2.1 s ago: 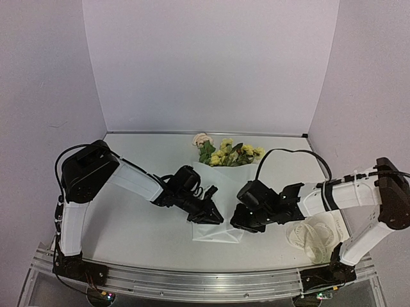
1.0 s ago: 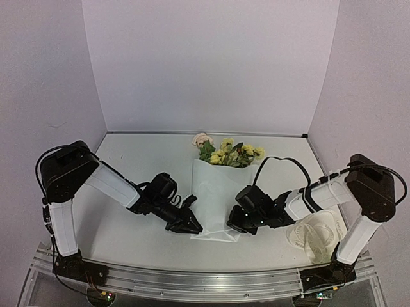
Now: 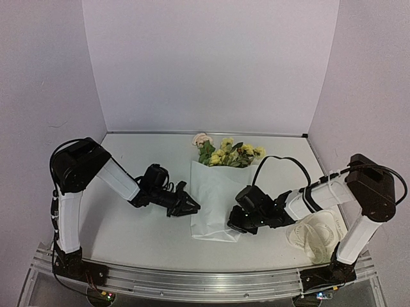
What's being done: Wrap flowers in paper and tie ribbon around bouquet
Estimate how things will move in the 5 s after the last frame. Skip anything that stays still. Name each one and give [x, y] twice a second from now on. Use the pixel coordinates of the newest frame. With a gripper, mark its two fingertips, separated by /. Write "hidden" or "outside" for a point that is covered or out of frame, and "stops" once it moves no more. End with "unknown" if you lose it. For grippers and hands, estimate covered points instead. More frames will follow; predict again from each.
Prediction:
left gripper: [201, 207]/[197, 212] [201, 196]/[197, 201] [198, 179]/[195, 184] [197, 166]/[194, 171] [189, 161]/[186, 166] [203, 215]/[200, 218] [204, 230]/[201, 234] [209, 231]/[205, 234] [218, 226]/[215, 230] [227, 222]/[224, 225] [218, 211]/[214, 215]
right gripper: [227, 224]/[231, 228] [227, 224]/[231, 228] [228, 224]/[232, 228] [229, 224]/[233, 228] [232, 226]/[236, 230] [236, 227]/[240, 231] [235, 226]/[239, 230] [235, 227]/[239, 231] [237, 232]/[241, 235] [239, 236]/[243, 240] [241, 227]/[245, 231]

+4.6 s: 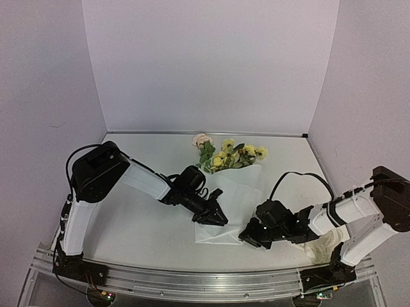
white wrapping paper: [225, 203] [225, 203] [225, 202] [224, 200] [213, 190] [215, 185] stops
yellow flowers: [236, 158] [237, 158] [238, 157] [238, 156] [230, 149] stops
pink rose: [204, 148] [204, 148] [204, 148] [204, 147] [201, 143] [199, 140] stops
cream printed ribbon: [315, 236] [315, 236] [315, 236] [315, 236] [315, 236] [315, 236] [315, 236] [315, 236] [309, 234] [300, 231] [290, 229]
left gripper: [227, 222]/[224, 225] [216, 209]/[213, 213] [205, 197]/[201, 201] [194, 185]/[190, 190] [185, 182]/[181, 187] [186, 180]/[181, 185] [184, 169]/[175, 177] [175, 172]/[165, 180] [186, 178]/[177, 186] [205, 187]/[199, 192] [219, 193]/[216, 197]
right gripper: [239, 236]/[243, 240] [242, 225]/[246, 229] [244, 215]/[248, 218] [246, 204]/[250, 208] [232, 192]/[237, 195] [235, 186]/[242, 190] [267, 190]/[283, 197] [279, 223]/[293, 231] [263, 218]/[274, 224] [235, 200]/[242, 205] [211, 183]/[215, 188]

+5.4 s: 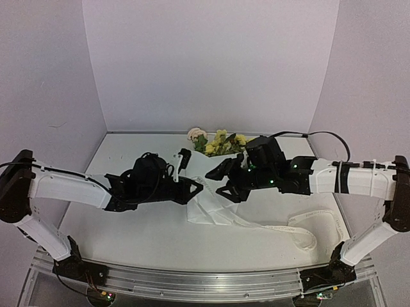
cream printed ribbon: [282, 228] [253, 229] [234, 229] [232, 227] [225, 223] [215, 208] [214, 216] [213, 227] [211, 227] stops
left gripper: [203, 186]/[202, 189] [147, 175]/[145, 178] [124, 189]/[123, 193] [119, 187]/[119, 190] [112, 178]/[111, 182] [93, 181]/[93, 185] [92, 192]/[91, 195] [92, 204]/[90, 207] [90, 200]/[88, 205] [96, 171]/[81, 184] [150, 168]/[132, 181]
right gripper: [206, 176]/[216, 191] [255, 201]/[272, 215] [279, 218]/[292, 228] [277, 210]/[286, 219] [283, 208]/[289, 216] [289, 210]/[293, 215] [284, 213]/[291, 219] [278, 217]/[288, 224] [295, 211]/[309, 225] [296, 199]/[311, 213] [259, 191]/[279, 203]

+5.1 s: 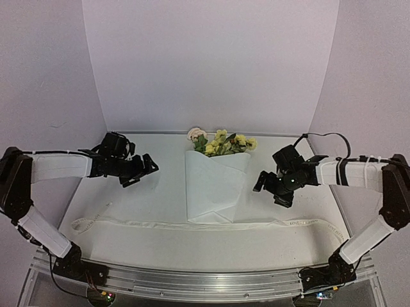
white wrapping paper: [215, 185] [214, 185] [214, 184] [214, 184] [210, 190] [207, 196] [205, 205] [208, 210] stops
yellow flowers: [228, 146] [228, 146] [228, 146] [228, 147] [225, 152] [222, 157] [221, 162] stops
left gripper: [158, 168]/[139, 181] [171, 170]/[156, 180] [185, 172]/[174, 180] [196, 175]/[188, 180] [192, 181]/[184, 185] [188, 187]/[181, 191] [186, 196]/[177, 200] [165, 177]/[152, 190] [130, 187]/[116, 205] [152, 165]/[142, 177] [188, 131]/[184, 135]
right gripper: [254, 190]/[275, 202] [246, 188]/[263, 197] [237, 186]/[249, 192] [230, 185]/[239, 189] [228, 191]/[236, 194] [226, 197]/[234, 199] [225, 207]/[235, 210] [239, 199]/[258, 211] [258, 190]/[278, 203] [249, 181]/[267, 190] [233, 171]/[249, 175]

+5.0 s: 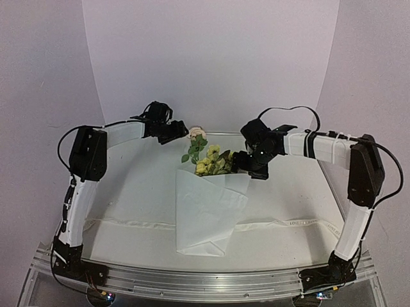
white wrapping paper: [209, 211] [210, 211] [210, 211] [210, 212] [210, 212] [211, 212] [212, 213] [212, 213] [213, 213] [216, 215] [219, 218]
pink rose: [195, 145] [197, 145] [200, 145] [202, 145] [200, 150] [199, 153] [199, 155] [199, 155] [198, 156] [197, 158] [195, 161]
left gripper: [188, 131]/[184, 135] [193, 137]/[189, 141] [197, 143]/[193, 147] [201, 149]/[197, 154] [200, 155]/[196, 158] [200, 158]/[195, 162] [202, 156]/[197, 160] [204, 142]/[199, 145] [203, 151]/[198, 154] [201, 155]/[196, 159] [198, 165]/[192, 169]
right gripper: [233, 171]/[249, 175] [234, 180]/[247, 183] [236, 189]/[245, 192] [238, 198]/[244, 201] [239, 198]/[244, 201] [240, 198]/[245, 201] [242, 197]/[247, 201] [242, 197]/[247, 201] [242, 196]/[247, 201] [242, 194]/[247, 200] [243, 193]/[250, 201]

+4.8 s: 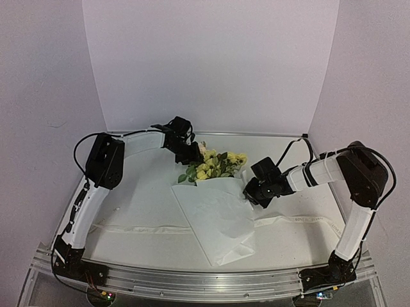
white wrapping paper: [219, 217] [219, 218] [218, 218] [218, 218] [216, 219] [215, 218] [215, 218] [214, 217] [212, 217] stops
left gripper: [203, 159]/[198, 163] [189, 175]/[180, 182] [176, 189]/[164, 198] [181, 193]/[174, 200] [184, 196]/[178, 201] [170, 199]/[166, 204] [164, 217]/[161, 221] [163, 225]/[160, 228] [168, 220]/[164, 224] [174, 212]/[171, 215] [181, 203]/[177, 207]
right gripper: [243, 194]/[249, 200] [242, 192]/[254, 201] [240, 190]/[259, 202] [240, 205]/[257, 213] [240, 214]/[250, 217] [244, 214]/[250, 217] [244, 213]/[249, 217] [243, 212]/[248, 216] [247, 213]/[254, 219] [260, 218]/[269, 226] [272, 223]/[283, 233]

